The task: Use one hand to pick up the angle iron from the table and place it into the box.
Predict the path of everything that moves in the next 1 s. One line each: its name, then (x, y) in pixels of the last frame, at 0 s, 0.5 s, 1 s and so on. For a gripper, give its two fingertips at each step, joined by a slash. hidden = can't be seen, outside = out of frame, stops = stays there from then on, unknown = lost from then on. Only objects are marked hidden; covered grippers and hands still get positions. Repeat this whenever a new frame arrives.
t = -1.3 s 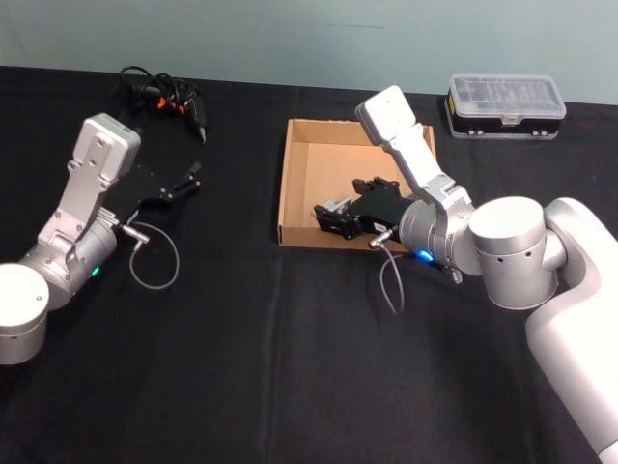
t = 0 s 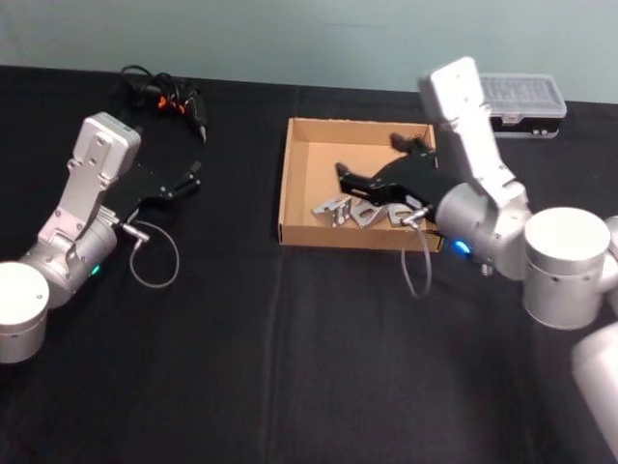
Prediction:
right gripper: (339, 166)/(394, 137) (427, 183)/(487, 159) (460, 199)/(522, 179)

